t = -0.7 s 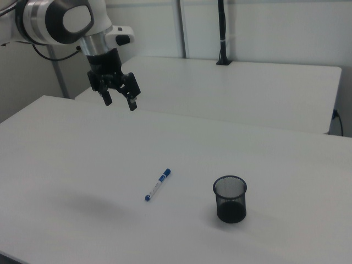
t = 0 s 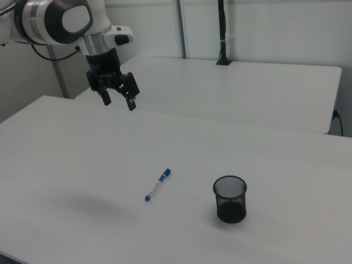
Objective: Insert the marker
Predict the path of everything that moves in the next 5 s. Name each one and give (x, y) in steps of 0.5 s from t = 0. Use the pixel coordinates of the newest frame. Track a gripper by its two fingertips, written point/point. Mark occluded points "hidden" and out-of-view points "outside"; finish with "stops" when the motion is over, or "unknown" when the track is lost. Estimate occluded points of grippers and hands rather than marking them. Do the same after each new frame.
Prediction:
blue and white marker: (158, 185) (158, 185) (158, 185) (158, 185) (158, 185) (158, 185) (158, 184) (160, 182) (186, 167) (212, 152) (226, 158)
gripper: (133, 109)/(110, 104) (133, 109)/(110, 104) (147, 114)/(120, 113) (170, 133)/(145, 133) (180, 158)/(158, 157) (179, 177)/(160, 173) (172, 176)/(167, 175) (172, 172)/(168, 171) (189, 134)/(186, 133) (224, 125)/(220, 125) (245, 139)/(240, 138)

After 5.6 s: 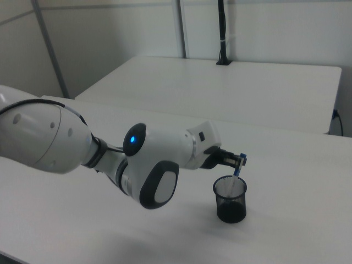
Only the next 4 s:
blue and white marker: (234, 178) (232, 180) (232, 184) (235, 190) (238, 196) stops
gripper: (245, 161)/(241, 159) (241, 167)/(236, 165) (243, 160)/(236, 157) (249, 159)/(225, 150) (248, 141)/(224, 131) (240, 123)/(219, 111) (207, 116)/(193, 102) (155, 110)/(143, 97) (144, 106)/(127, 96)

